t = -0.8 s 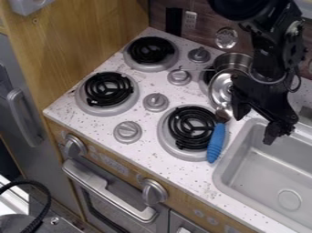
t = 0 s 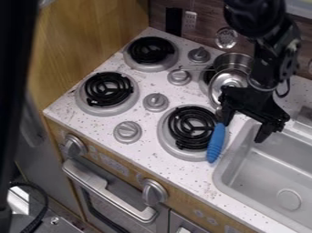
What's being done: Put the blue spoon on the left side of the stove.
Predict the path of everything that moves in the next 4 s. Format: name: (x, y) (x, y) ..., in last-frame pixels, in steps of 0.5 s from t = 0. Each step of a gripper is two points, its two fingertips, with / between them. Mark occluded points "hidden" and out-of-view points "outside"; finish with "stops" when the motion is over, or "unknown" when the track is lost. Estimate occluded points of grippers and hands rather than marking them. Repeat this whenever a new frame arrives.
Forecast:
blue-handled spoon: (218, 135) (217, 134) (217, 134) (216, 133) (210, 107) (180, 81) (160, 70) (154, 79) (149, 89)
black robot gripper: (225, 125)/(258, 142) (220, 127)/(247, 141) (215, 129)/(236, 140) (211, 130)/(225, 139) (207, 103)/(219, 110) (176, 79)/(188, 85) (155, 67)/(168, 73) (147, 73)/(166, 80) (140, 78)/(163, 87)

